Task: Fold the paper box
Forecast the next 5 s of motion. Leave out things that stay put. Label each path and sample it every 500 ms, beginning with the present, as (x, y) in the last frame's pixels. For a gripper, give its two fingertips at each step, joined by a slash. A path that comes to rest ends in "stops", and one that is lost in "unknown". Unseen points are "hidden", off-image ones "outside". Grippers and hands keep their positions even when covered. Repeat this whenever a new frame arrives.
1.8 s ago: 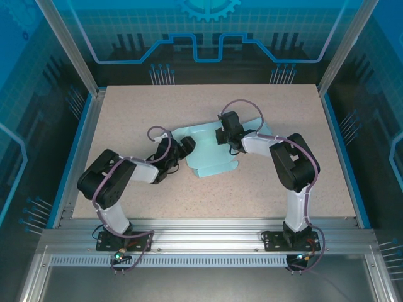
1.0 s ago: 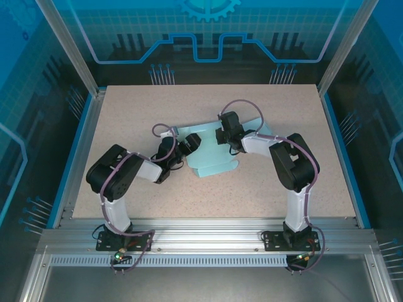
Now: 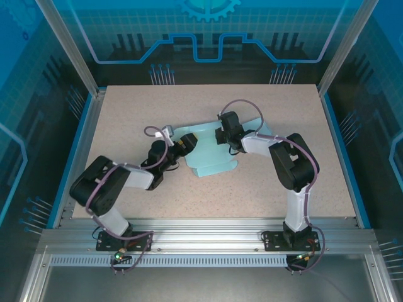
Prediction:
light teal paper box: (207, 147) (207, 147) (207, 147) (209, 147) (210, 148) (209, 148) (208, 148) (206, 150) (206, 154) (205, 158) (203, 159)
robot's left gripper: (186, 140)/(195, 135) (160, 134)/(172, 129) (151, 133)/(159, 131) (171, 134)/(179, 133) (178, 142)/(187, 142) (181, 142)/(189, 143) (183, 132)/(190, 133) (183, 136)/(184, 136) (181, 139)/(182, 139) stops
robot's right gripper: (221, 133)/(222, 132) (221, 133)/(222, 132) (220, 133)/(222, 132) (220, 132)/(222, 132) (220, 132)/(221, 132) (220, 132)/(221, 132) (219, 133)/(220, 132) (217, 133)/(218, 133) (214, 136)/(217, 136) (218, 141)/(219, 141) (218, 147)/(219, 147)

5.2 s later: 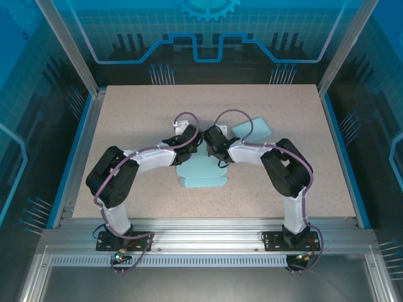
light teal paper box: (202, 159) (204, 161) (203, 160) (204, 160) (205, 160) (210, 163) (217, 171) (218, 172) (210, 168) (206, 167) (206, 167)
robot's left gripper: (182, 141)/(183, 141) (179, 144)/(186, 143) (182, 148)/(185, 147) (181, 147)/(183, 146) (181, 147)/(185, 146) (171, 145)/(190, 138) (150, 143)/(171, 135) (146, 149)/(166, 140) (145, 149)/(165, 140) (146, 153)/(165, 146) (159, 161)/(172, 158)
robot's right gripper: (218, 146)/(219, 146) (220, 147)/(221, 147) (219, 148)/(221, 148) (218, 148)/(219, 148) (220, 147)/(222, 147) (226, 146)/(227, 146) (227, 166)/(228, 165) (229, 165)/(230, 164) (219, 163)/(227, 152) (204, 146)/(219, 130) (216, 134)/(231, 125)

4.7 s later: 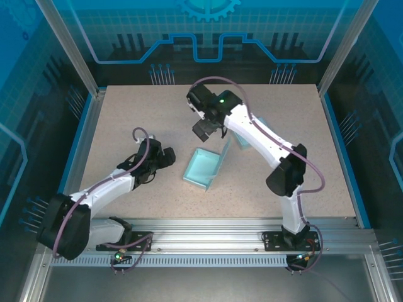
light teal paper box: (206, 167) (206, 167) (211, 167) (214, 160) (216, 157) (216, 157) (215, 157) (210, 154) (207, 147) stops
robot's left gripper: (151, 159)/(169, 153) (163, 162)/(174, 160) (177, 177)/(186, 176) (190, 180)/(199, 179) (178, 160)/(190, 158) (174, 153)/(181, 151) (181, 164)/(185, 163) (184, 172)/(189, 171) (179, 173)/(187, 171) (157, 146)/(174, 147) (170, 139)/(184, 144)
robot's right gripper: (204, 133)/(222, 117) (235, 137)/(251, 130) (242, 162)/(254, 162) (219, 144)/(228, 143) (242, 129)/(255, 129) (252, 171)/(262, 172) (238, 177)/(246, 178) (230, 162)/(238, 162) (234, 154)/(243, 153) (242, 137)/(266, 134) (243, 135)/(259, 134)

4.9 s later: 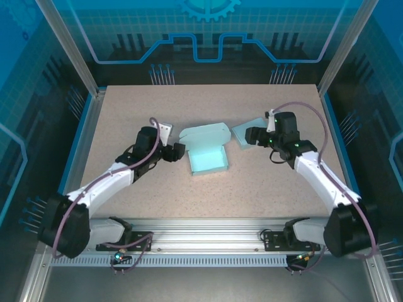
light teal paper box: (207, 148) (207, 148) (207, 148) (207, 147) (205, 144) (204, 138) (205, 135) (205, 139) (204, 143) (204, 146) (202, 147)
robot's left gripper: (166, 141)/(182, 146) (176, 139)/(187, 144) (180, 140)/(186, 143) (183, 139)/(187, 141) (186, 139)/(186, 139) (183, 128)/(184, 128) (185, 129)/(187, 129) (188, 132)/(190, 132) (188, 137)/(189, 137) (188, 143)/(189, 143) (189, 144)/(190, 144)
robot's right gripper: (249, 132)/(267, 133) (231, 136)/(243, 131) (220, 135)/(230, 128) (223, 136)/(227, 132) (223, 133)/(223, 133) (219, 123)/(219, 123) (218, 123)/(219, 123) (221, 129)/(221, 129) (221, 136)/(222, 135) (221, 141)/(221, 140) (220, 141)/(220, 141)

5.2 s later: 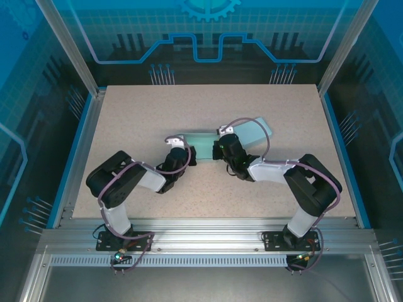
light teal paper box: (201, 148) (201, 149) (198, 152) (193, 156) (192, 156) (192, 156) (191, 154) (190, 151) stops
robot's left gripper: (191, 148)/(192, 147) (197, 152)/(198, 152) (195, 143)/(199, 143) (181, 143)/(187, 143) (159, 154)/(171, 155) (160, 155)/(170, 157) (167, 150)/(172, 151) (172, 147)/(174, 147) (173, 148)/(174, 148) (174, 147)/(174, 147) (173, 157)/(178, 156)
robot's right gripper: (217, 141)/(218, 141) (212, 143)/(212, 143) (210, 145)/(210, 145) (210, 145)/(210, 145) (210, 147)/(210, 146) (209, 147)/(210, 146) (209, 147)/(209, 147) (209, 147)/(209, 146) (207, 146)/(207, 146) (207, 146)/(207, 146) (208, 152)/(209, 152)

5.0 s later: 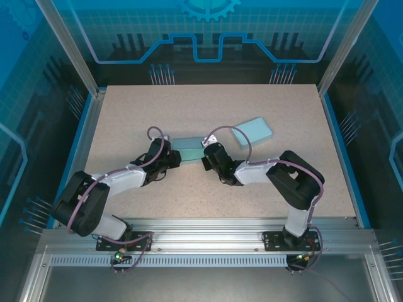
light teal paper box: (188, 150) (188, 151) (189, 152) (191, 154) (192, 155) (195, 157) (196, 157) (196, 157) (187, 157) (183, 156) (188, 153)
robot's left gripper: (173, 157)/(178, 156) (162, 161)/(178, 157) (156, 147)/(172, 143) (187, 144)/(190, 144) (193, 146)/(194, 146) (194, 147)/(196, 147) (185, 136)/(192, 135) (167, 155)/(174, 154) (167, 151)/(168, 150) (165, 149)/(167, 149) (169, 151)/(170, 151)
robot's right gripper: (208, 152)/(209, 152) (208, 151)/(208, 151) (207, 151)/(208, 151) (204, 154)/(206, 153) (201, 162)/(217, 153) (204, 148)/(225, 140) (205, 147)/(222, 143) (204, 151)/(220, 149) (203, 147)/(216, 150) (198, 147)/(207, 151) (192, 147)/(199, 152)

